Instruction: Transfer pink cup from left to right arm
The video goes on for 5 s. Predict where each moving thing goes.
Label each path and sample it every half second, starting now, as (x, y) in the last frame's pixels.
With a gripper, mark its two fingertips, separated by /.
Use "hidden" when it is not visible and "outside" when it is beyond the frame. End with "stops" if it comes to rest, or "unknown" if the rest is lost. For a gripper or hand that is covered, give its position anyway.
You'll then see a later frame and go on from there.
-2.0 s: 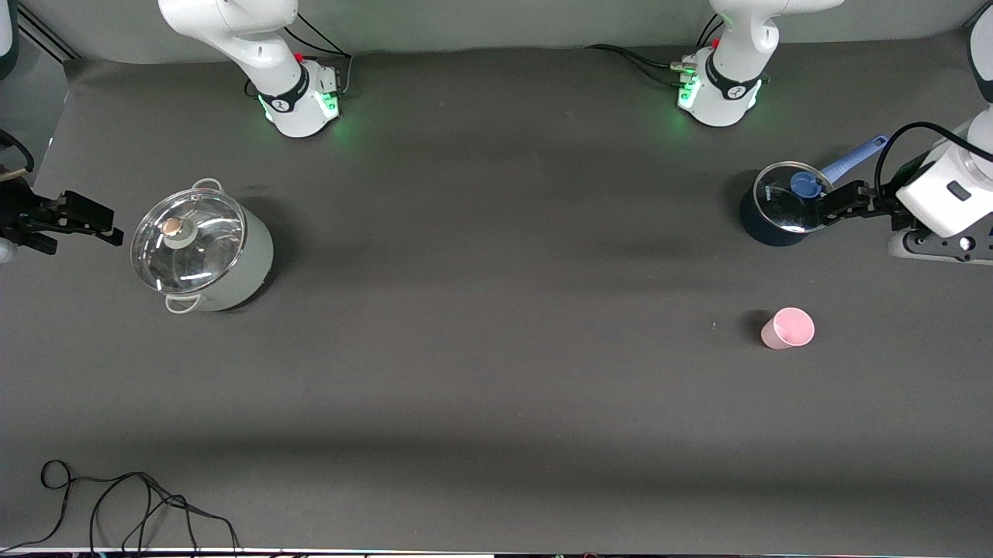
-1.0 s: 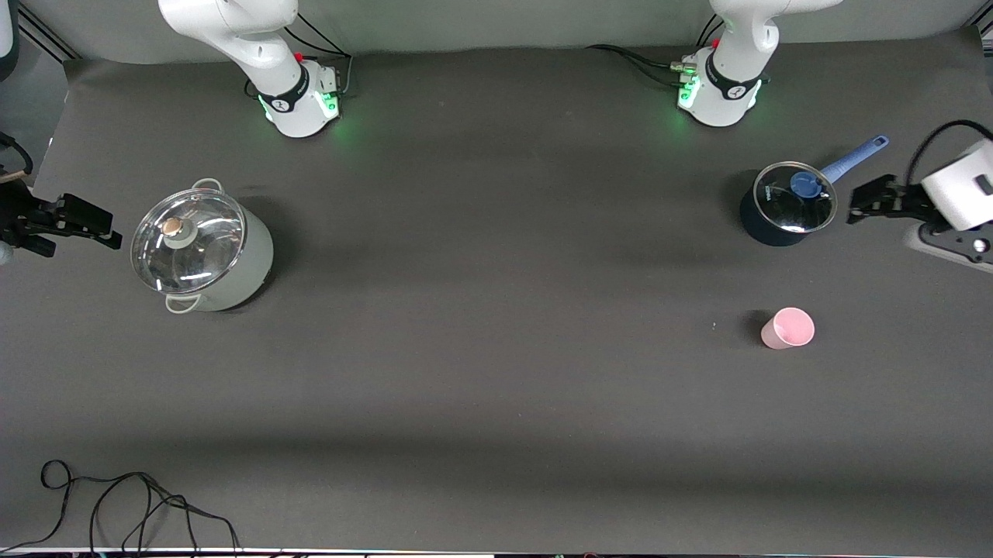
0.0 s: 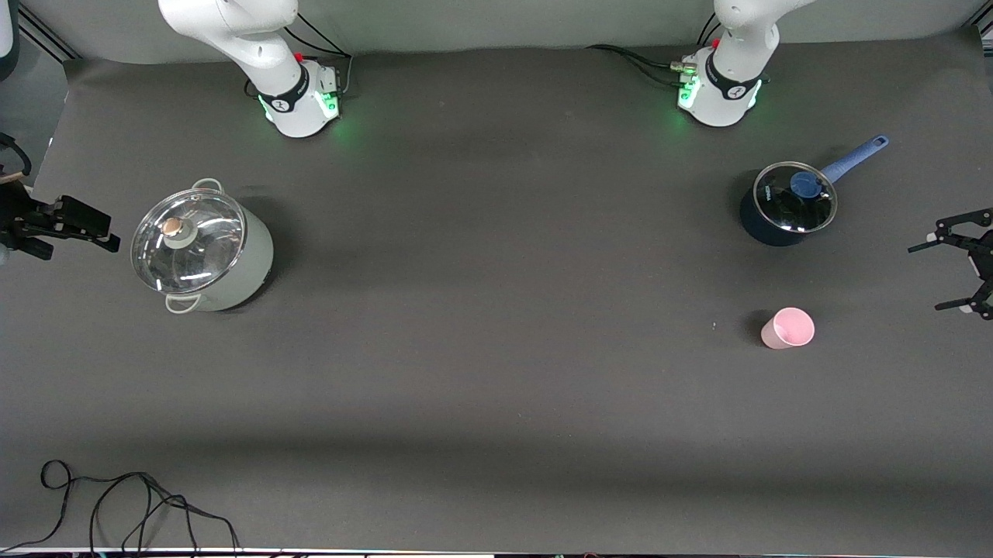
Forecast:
pink cup: (788, 327) (788, 327) (788, 327) (788, 327) (788, 327) (788, 327) (787, 328) (784, 336) (782, 342) (754, 343) (683, 367)
robot's left gripper: (911, 253)/(936, 306) (890, 275)/(901, 326) (842, 297)/(855, 341) (818, 302)/(831, 343) (804, 306)/(819, 345) (795, 311)/(810, 350) (782, 317)/(797, 356) (770, 324)/(785, 364) (760, 330)/(773, 365) (736, 332)/(743, 361) (660, 356)/(668, 387)
robot's right gripper: (53, 253)/(115, 247) (53, 254)/(115, 247) (53, 254)/(114, 247) (53, 254)/(114, 247) (53, 254)/(114, 247) (53, 254)/(114, 247) (53, 254)/(114, 247) (45, 254)/(108, 248) (39, 252)/(102, 249) (55, 232)/(95, 262) (59, 222)/(96, 255)

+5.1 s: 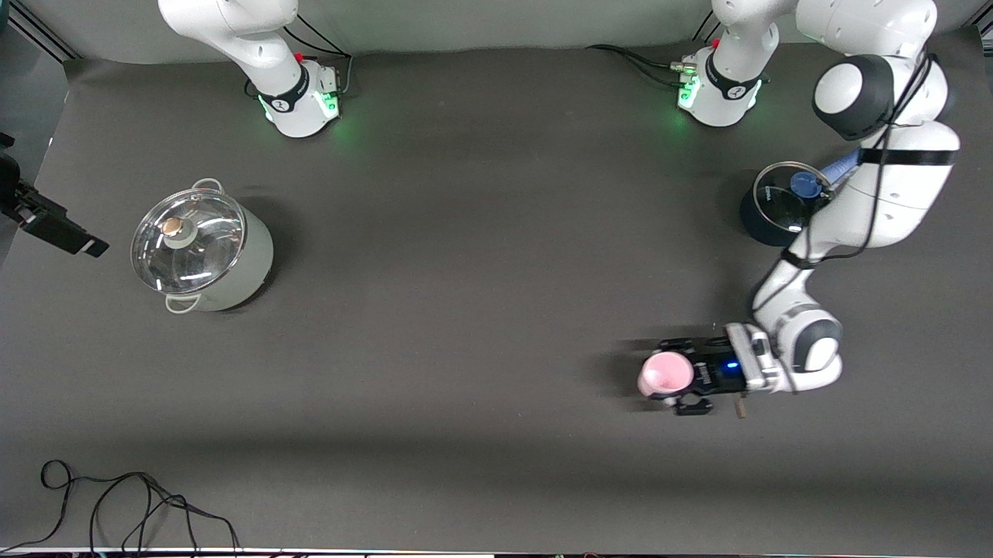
pink cup: (666, 374) (574, 390) (502, 374) (423, 330) (361, 286) (348, 274) stops
robot's left gripper: (637, 365)/(646, 398) (549, 385)/(561, 419) (481, 371)/(496, 407) (392, 334)/(411, 373) (333, 278)/(350, 315) stops
robot's right gripper: (63, 216)/(102, 249) (73, 214)/(113, 246) (77, 215)/(118, 247) (80, 218)/(121, 249) (95, 222)/(137, 251) (190, 199)/(236, 228) (273, 195)/(317, 228) (281, 217)/(322, 252) (299, 242)/(338, 279) (311, 253)/(340, 280) (329, 267)/(330, 268)

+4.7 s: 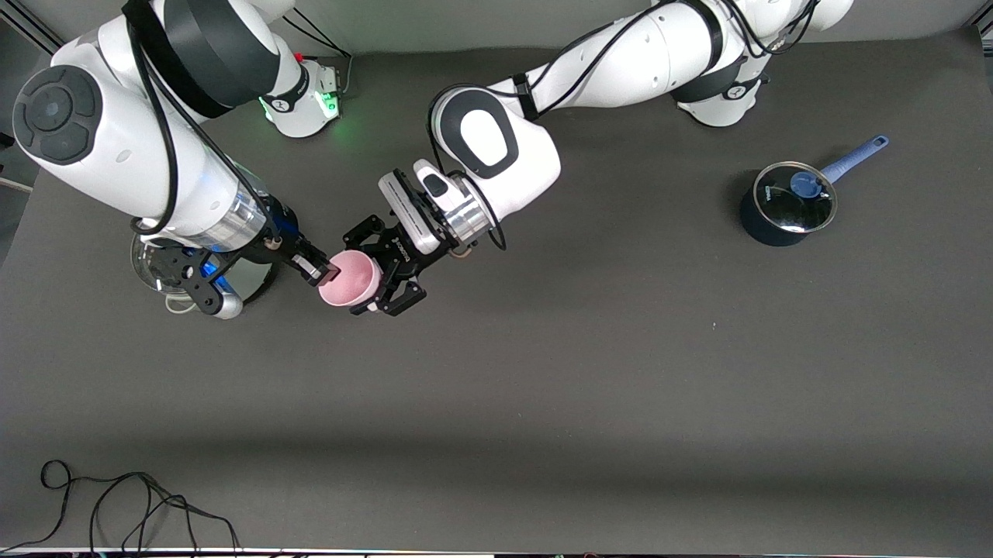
pink cup: (349, 277) (349, 277) (341, 296) (266, 335) (145, 361) (98, 362) (136, 365) (177, 381) (190, 393) stops
robot's left gripper: (330, 279)/(349, 314) (329, 278)/(349, 313) (337, 279)/(365, 326) (381, 318)/(411, 364) (505, 370)/(518, 419) (688, 360)/(682, 402) (827, 326)/(810, 369) (913, 307)/(894, 354) (946, 283)/(950, 339) (918, 268)/(949, 315) (885, 239)/(930, 270)
robot's right gripper: (321, 261)/(334, 275) (329, 267)/(330, 268) (328, 275)/(329, 276) (256, 315)/(257, 316) (102, 352)/(103, 354) (45, 354)/(47, 355) (103, 364)/(104, 364) (159, 389)/(160, 389) (170, 400)/(171, 400) (155, 400)/(176, 398) (103, 386)/(148, 381)

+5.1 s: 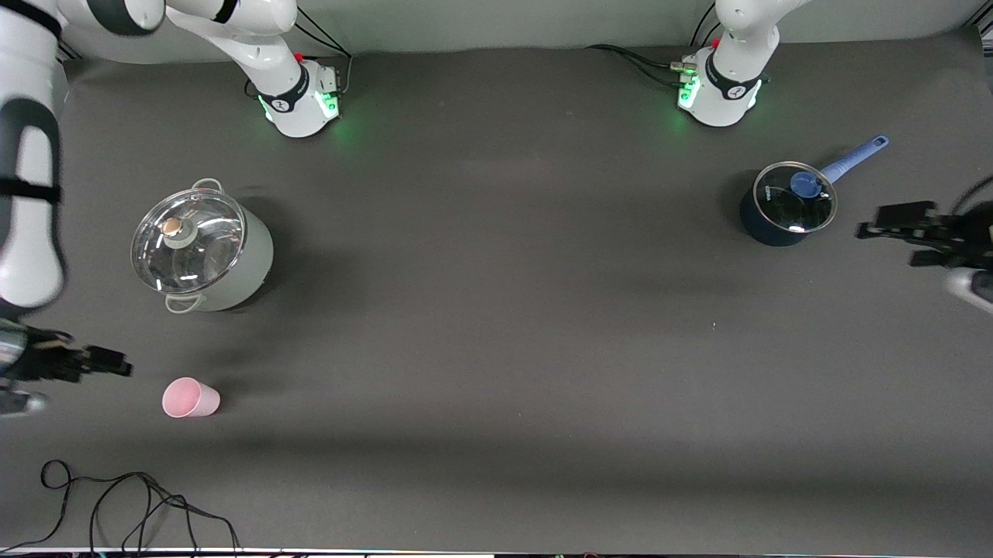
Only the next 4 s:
robot's left gripper: (863, 233)/(912, 259) (762, 220)/(818, 235) (797, 228)/(860, 238) (854, 233)/(926, 244) (845, 233)/(917, 245) (849, 238)/(922, 251) (862, 244)/(931, 259) (837, 241)/(902, 256) (837, 239)/(902, 255)
robot's right gripper: (82, 377)/(129, 371) (44, 309)/(102, 304) (51, 264)/(109, 258) (45, 257)/(104, 252) (57, 255)/(114, 255) (55, 254)/(112, 254) (60, 245)/(118, 242) (52, 236)/(113, 230) (55, 236)/(115, 230)

